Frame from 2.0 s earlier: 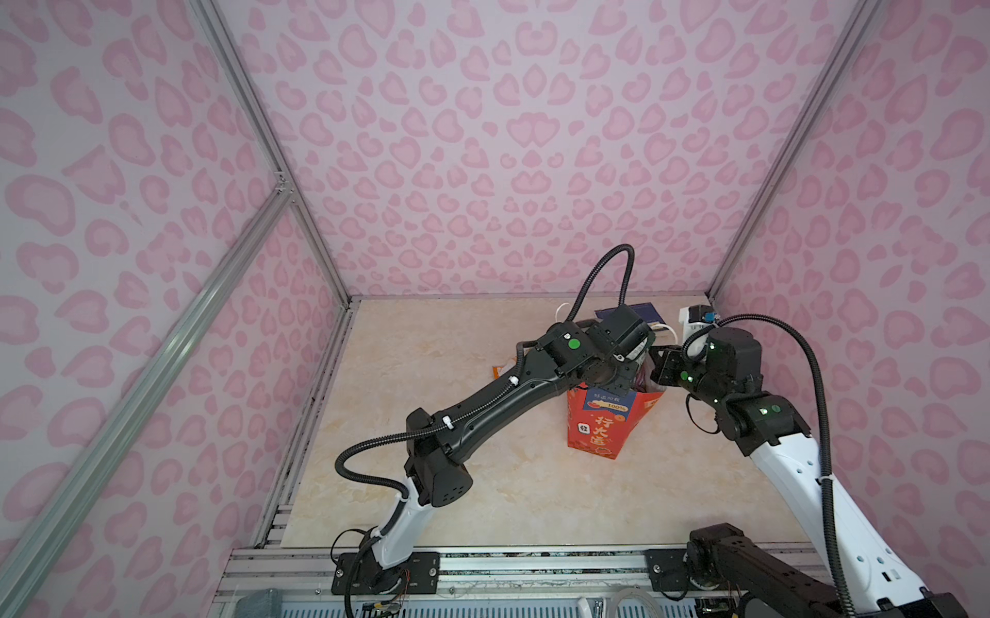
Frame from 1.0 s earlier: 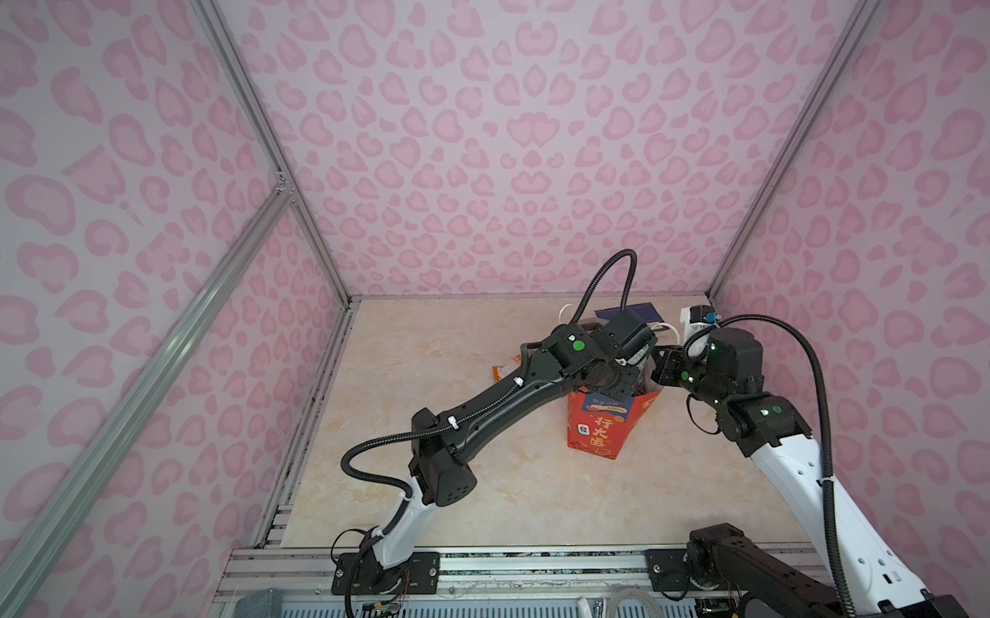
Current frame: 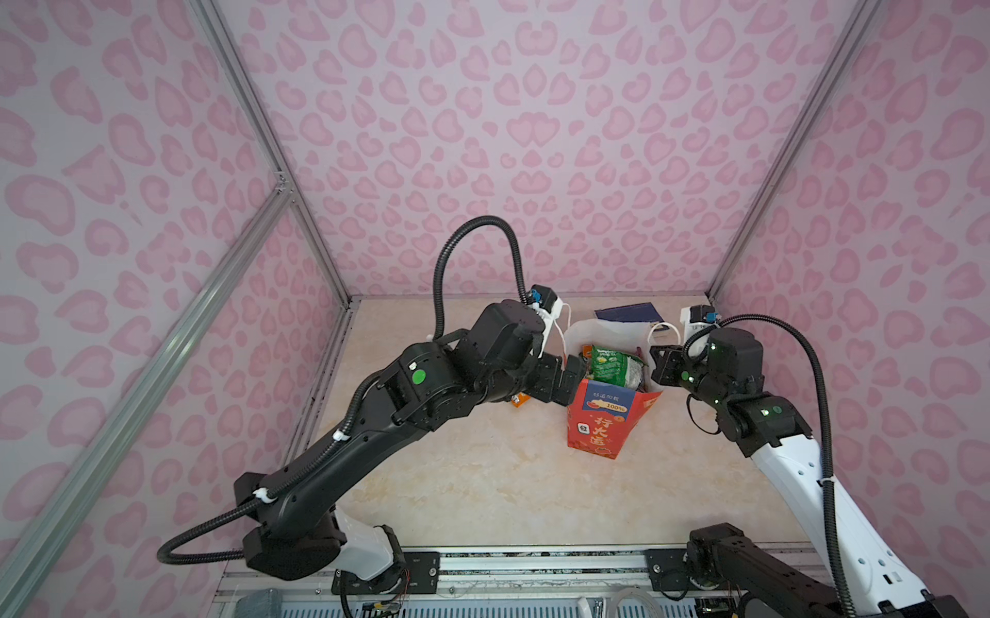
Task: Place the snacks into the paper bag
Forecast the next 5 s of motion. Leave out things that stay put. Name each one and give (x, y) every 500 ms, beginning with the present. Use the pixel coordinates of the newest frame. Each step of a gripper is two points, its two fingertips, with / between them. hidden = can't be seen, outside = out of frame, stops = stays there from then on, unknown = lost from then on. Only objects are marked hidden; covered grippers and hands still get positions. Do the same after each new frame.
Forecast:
orange snack packet: (526, 377) (526, 377) (526, 377) (526, 377) (526, 375) (527, 373) (529, 371) (526, 373) (506, 376) (479, 373) (507, 356)
robot's left gripper: (536, 352)/(584, 370) (456, 377)/(499, 374) (478, 393)/(515, 389) (494, 393)/(529, 390) (498, 387)/(532, 381) (503, 381)/(531, 375) (516, 378)/(525, 376) (516, 377)/(519, 377) (497, 381)/(501, 380) (458, 378)/(462, 377) (473, 357)/(477, 357)

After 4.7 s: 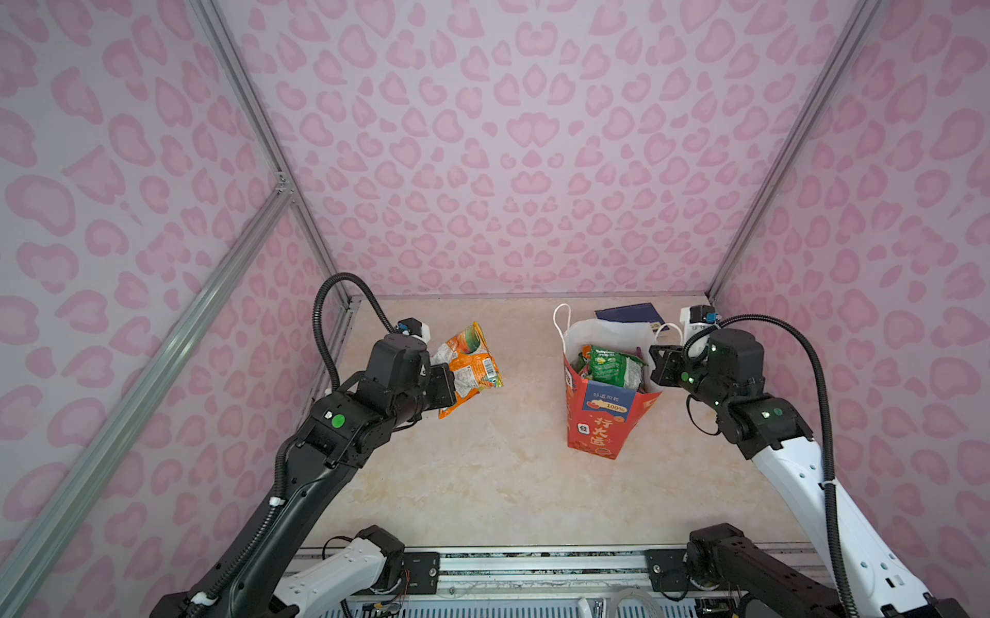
orange snack packet: (466, 369) (543, 344) (610, 326) (621, 337) (616, 352) (619, 365) stops
robot's left gripper: (449, 376)/(454, 375) (522, 341)/(526, 341) (591, 327)/(595, 328) (602, 333)/(607, 335) (598, 347)/(602, 348) (607, 364)/(611, 366) (600, 373)/(605, 376) (605, 354)/(627, 363) (622, 357)/(624, 358) (613, 365)/(614, 365) (613, 349)/(644, 358)

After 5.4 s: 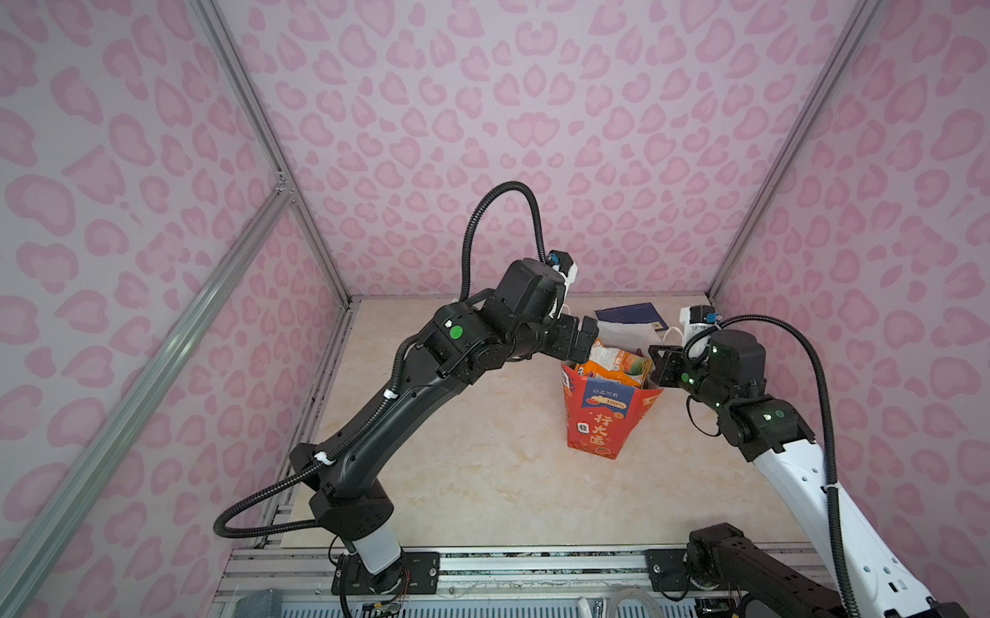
red paper bag: (611, 385) (611, 385) (611, 385) (592, 394) (551, 393) (533, 385) stops
orange snack packet: (616, 365) (614, 363) (614, 363) (592, 374) (550, 377) (534, 373) stops
robot's left gripper: (547, 318)/(595, 332) (541, 330)/(581, 339) (562, 344)/(565, 345) (571, 351)/(572, 352) (515, 351)/(517, 351) (500, 364)/(502, 364) (497, 362)/(499, 362) (482, 359)/(513, 358) (473, 360)/(516, 360) (471, 361)/(514, 363) (443, 368)/(486, 375)
robot's right gripper: (649, 348)/(651, 349) (649, 348)/(650, 349) (649, 348)/(650, 349) (613, 347)/(615, 346) (575, 321)/(577, 321) (562, 322)/(564, 322) (560, 320)/(562, 320) (557, 322)/(578, 322) (566, 319)/(603, 321) (575, 319)/(610, 324) (615, 323)/(654, 328)

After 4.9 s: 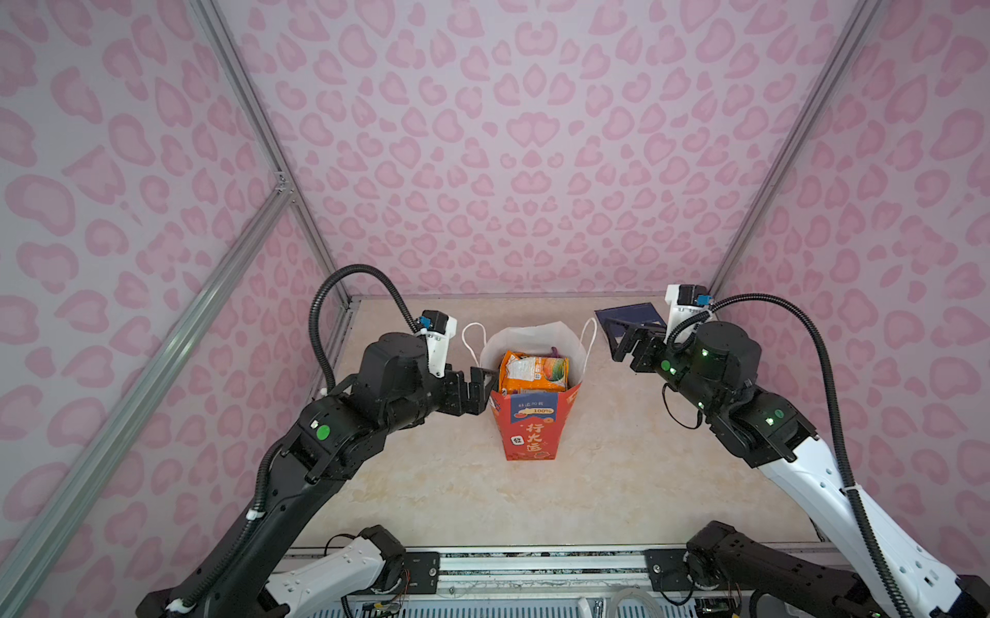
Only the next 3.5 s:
robot's left gripper: (453, 368)/(496, 375) (392, 393)/(438, 387) (368, 398)/(409, 380) (358, 405)/(398, 389) (363, 395)/(404, 383) (365, 383)/(404, 373) stops
robot's right gripper: (607, 321)/(645, 325) (647, 353)/(688, 364) (660, 362)/(699, 376) (664, 375)/(704, 388) (660, 382)/(701, 389) (647, 379)/(689, 381) stops

